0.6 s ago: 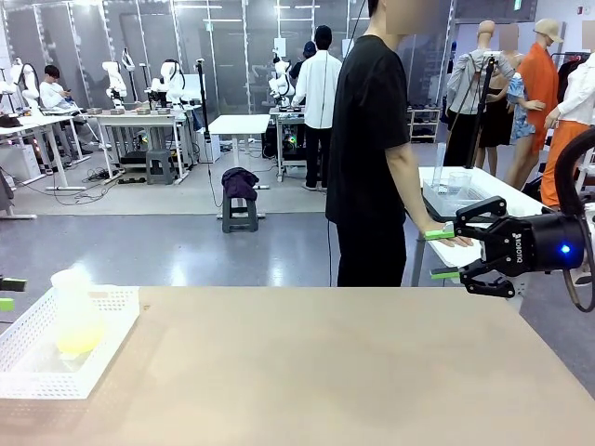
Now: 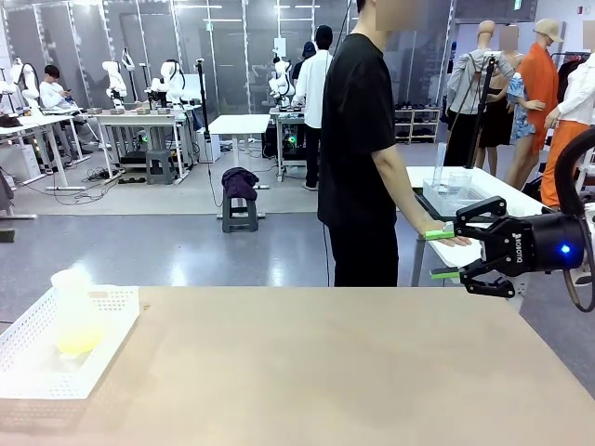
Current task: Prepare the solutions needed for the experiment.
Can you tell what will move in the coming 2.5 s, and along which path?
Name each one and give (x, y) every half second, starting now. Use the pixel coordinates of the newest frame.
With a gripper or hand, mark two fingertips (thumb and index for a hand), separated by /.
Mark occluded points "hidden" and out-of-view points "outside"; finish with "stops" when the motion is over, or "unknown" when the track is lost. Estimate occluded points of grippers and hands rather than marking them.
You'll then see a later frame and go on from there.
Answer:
human hand on the right: (456, 230)/(470, 242) (446, 229)/(458, 240) (437, 229)/(450, 239) stops
robot's left gripper: outside/(13, 239) (37, 193)/(77, 207) (113, 185)/(133, 216) (125, 196)/(140, 232) stops

